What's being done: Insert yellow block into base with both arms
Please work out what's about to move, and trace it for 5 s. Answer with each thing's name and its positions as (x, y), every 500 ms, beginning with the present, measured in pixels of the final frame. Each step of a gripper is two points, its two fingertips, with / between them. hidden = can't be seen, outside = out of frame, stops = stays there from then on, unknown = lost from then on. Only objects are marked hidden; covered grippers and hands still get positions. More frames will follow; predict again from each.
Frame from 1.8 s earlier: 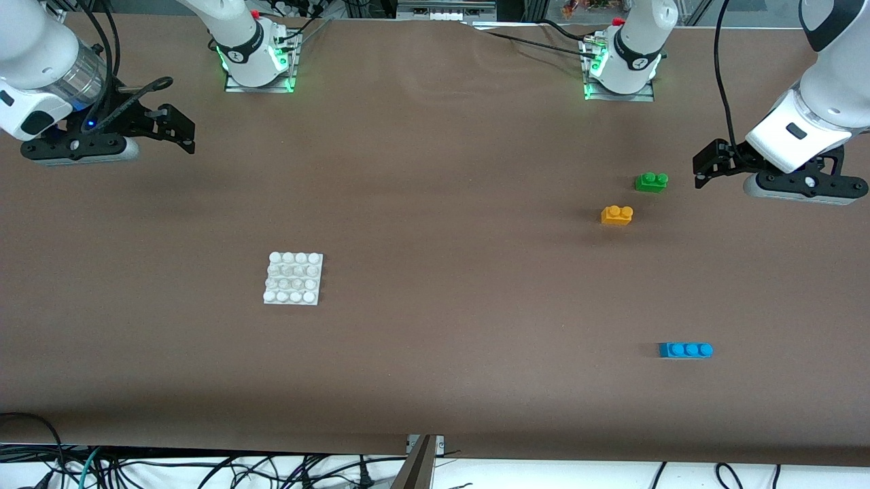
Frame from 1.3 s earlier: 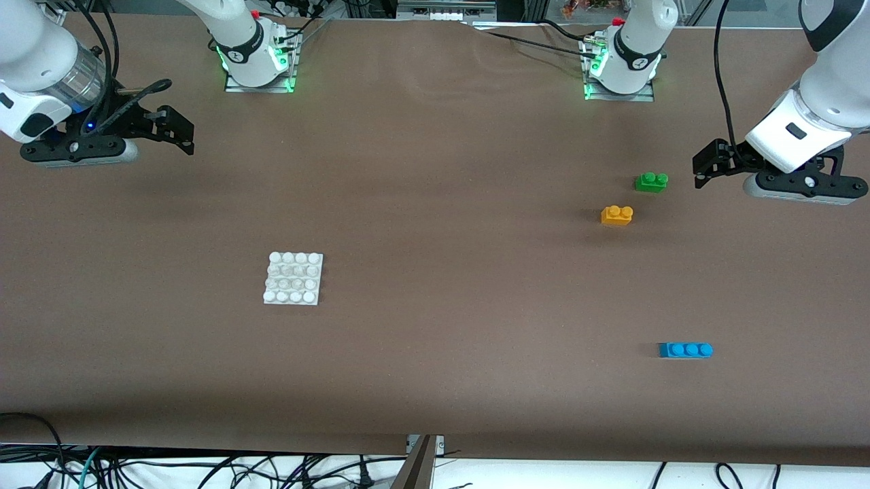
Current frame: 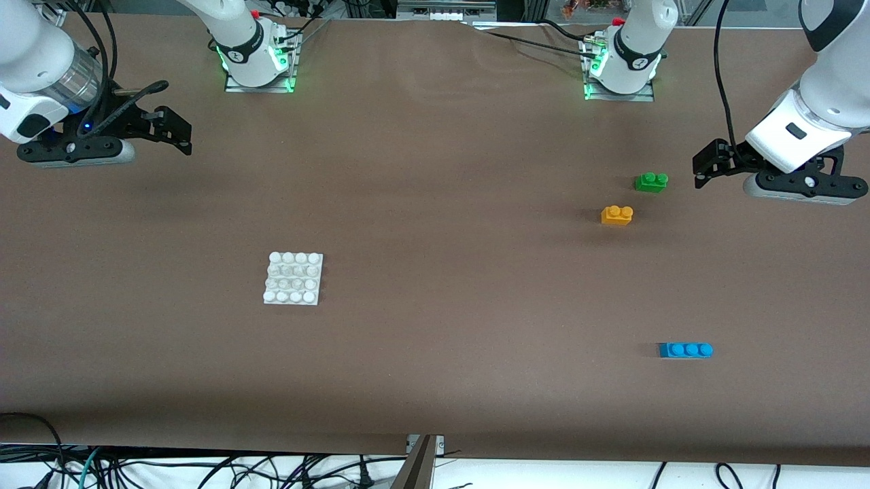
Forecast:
robot's right gripper: (135, 154)/(187, 150) (134, 154)/(185, 150) (133, 154)/(184, 150) (132, 154)/(184, 151) (133, 154)/(184, 151) (151, 180)/(200, 177) (233, 258)/(272, 257) (246, 267)/(282, 268) (252, 268)/(287, 269) (260, 270)/(290, 272) (265, 271)/(290, 273)

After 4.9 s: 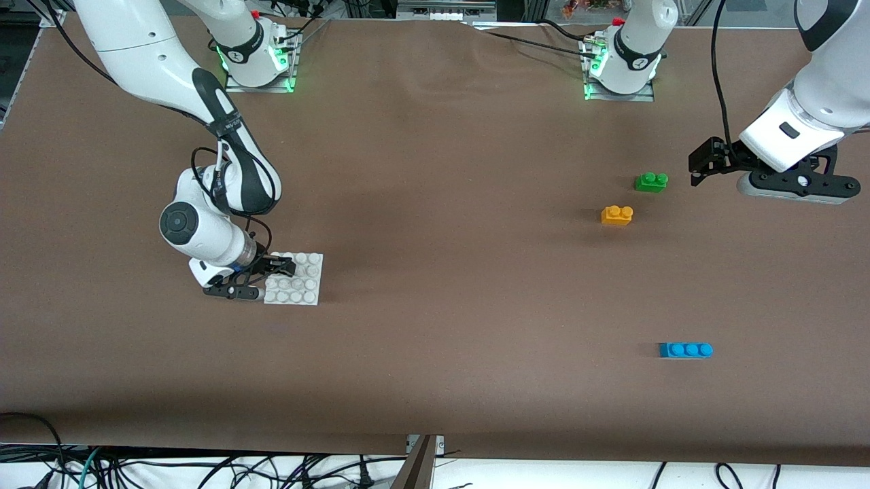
white studded base plate: (294, 278) (304, 280) (337, 276) (379, 266) (420, 266) (459, 257) (466, 256) stops
robot's left gripper: (695, 181)/(751, 186) (696, 181)/(752, 186) (698, 181)/(754, 187) (699, 181)/(755, 187) (699, 181)/(755, 187) (699, 181)/(756, 187) (699, 181)/(756, 187) (705, 183)/(760, 187) (675, 195)/(724, 200) (626, 231)/(664, 236) (599, 216)/(635, 218)
robot's right gripper: (265, 271)/(290, 273) (278, 273)/(302, 275) (310, 271)/(335, 273) (353, 261)/(378, 262) (397, 259)/(422, 260) (433, 252)/(458, 251) (444, 249)/(470, 249) (429, 263)/(464, 265) (324, 245)/(366, 247) (144, 177)/(194, 175) (126, 157)/(180, 155)

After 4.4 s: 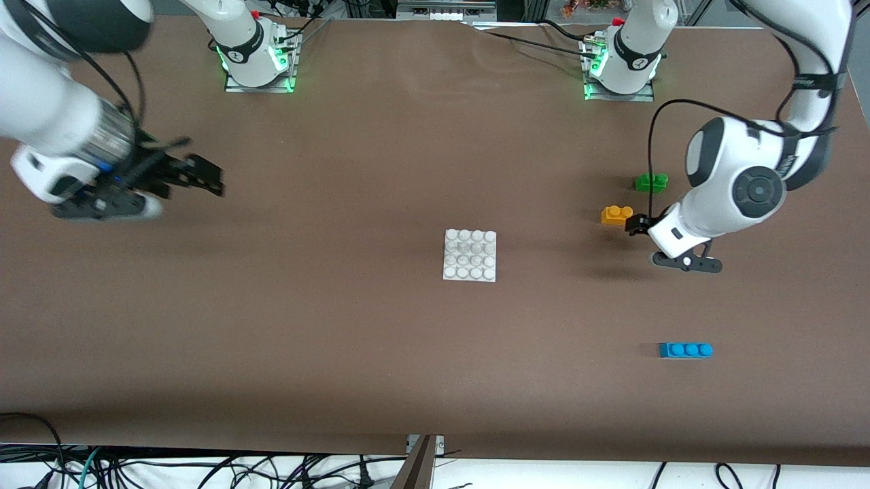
yellow block: (617, 215) (617, 215) (617, 215) (617, 215) (615, 215) (610, 214) (599, 213) (589, 212) hidden hidden (478, 235)
robot's left gripper: (634, 232)/(674, 237) (602, 218)/(638, 220) (602, 212)/(637, 214) (601, 209)/(637, 211) (601, 212)/(632, 214) (607, 212)/(631, 214) (617, 212)/(641, 213) (580, 207)/(607, 211) (500, 219)/(526, 227) (471, 220)/(496, 225) (465, 223)/(490, 227)
robot's right gripper: (174, 195)/(222, 192) (129, 157)/(182, 154) (122, 157)/(175, 156) (113, 159)/(166, 157) (116, 159)/(169, 157) stops

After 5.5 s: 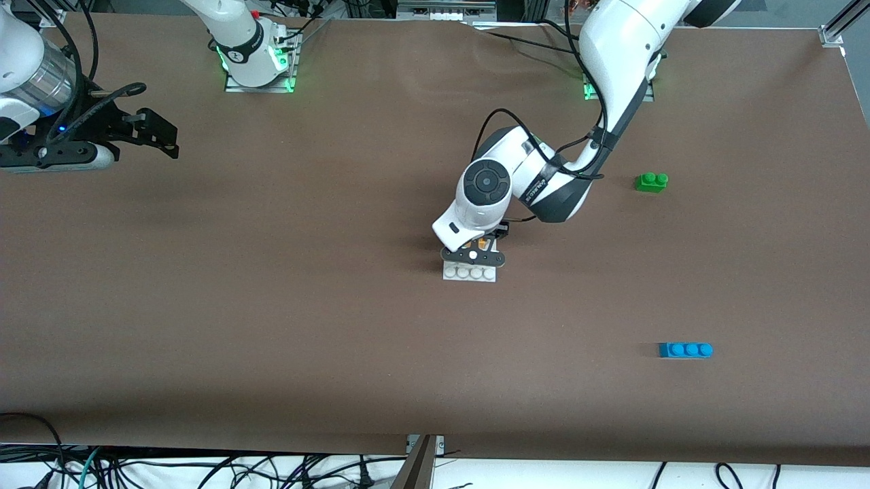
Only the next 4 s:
robot's left gripper: (460, 234)/(485, 236) (460, 237)/(484, 239) (460, 239)/(485, 240) (460, 241)/(484, 243) (460, 241)/(484, 243) (458, 241)/(485, 243) (463, 239)/(502, 241) (528, 226)/(577, 222) (628, 214)/(681, 213)

